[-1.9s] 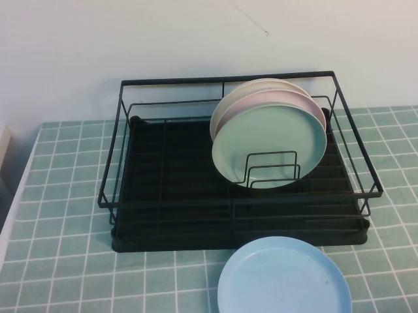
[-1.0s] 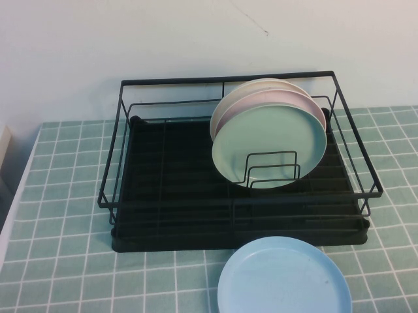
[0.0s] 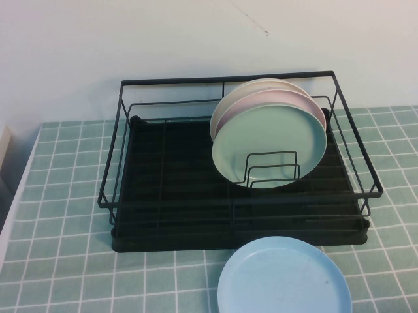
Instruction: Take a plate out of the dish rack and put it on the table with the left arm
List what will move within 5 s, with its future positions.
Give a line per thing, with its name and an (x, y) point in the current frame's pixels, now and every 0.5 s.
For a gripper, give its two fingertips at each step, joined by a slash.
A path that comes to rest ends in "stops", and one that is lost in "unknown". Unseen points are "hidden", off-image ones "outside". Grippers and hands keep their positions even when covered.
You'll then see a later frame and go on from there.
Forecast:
mint green plate: (269, 146) (269, 146) (269, 146) (269, 146) (269, 146) (269, 146) (269, 146) (269, 146) (269, 146) (269, 143) (276, 107)
pink plate: (270, 131) (270, 131) (270, 131) (270, 131) (270, 131) (270, 131) (270, 131) (270, 131) (270, 131) (277, 130) (282, 130)
robot's left gripper: outside outside outside outside (29, 50)/(29, 50) (178, 21)/(178, 21) (197, 66)/(197, 66) (213, 123)/(214, 124) (224, 110)/(246, 122) (238, 116)/(252, 122) (227, 90)/(229, 91)

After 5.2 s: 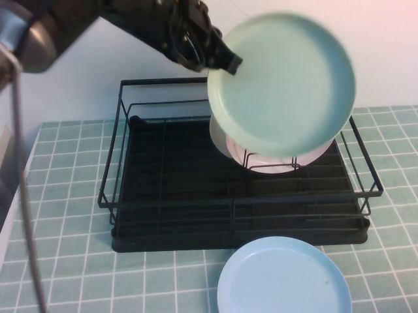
mint green plate: (281, 85) (253, 82) (244, 200) (286, 250) (293, 281) (289, 286) (285, 291) stops
robot's left gripper: (222, 65)/(223, 65) (174, 38)/(174, 39) (164, 155)/(164, 155) (212, 242)/(212, 243) (229, 280)/(229, 280) (222, 229)/(249, 235) (174, 148)/(175, 148) (12, 235)/(12, 236) outside outside outside

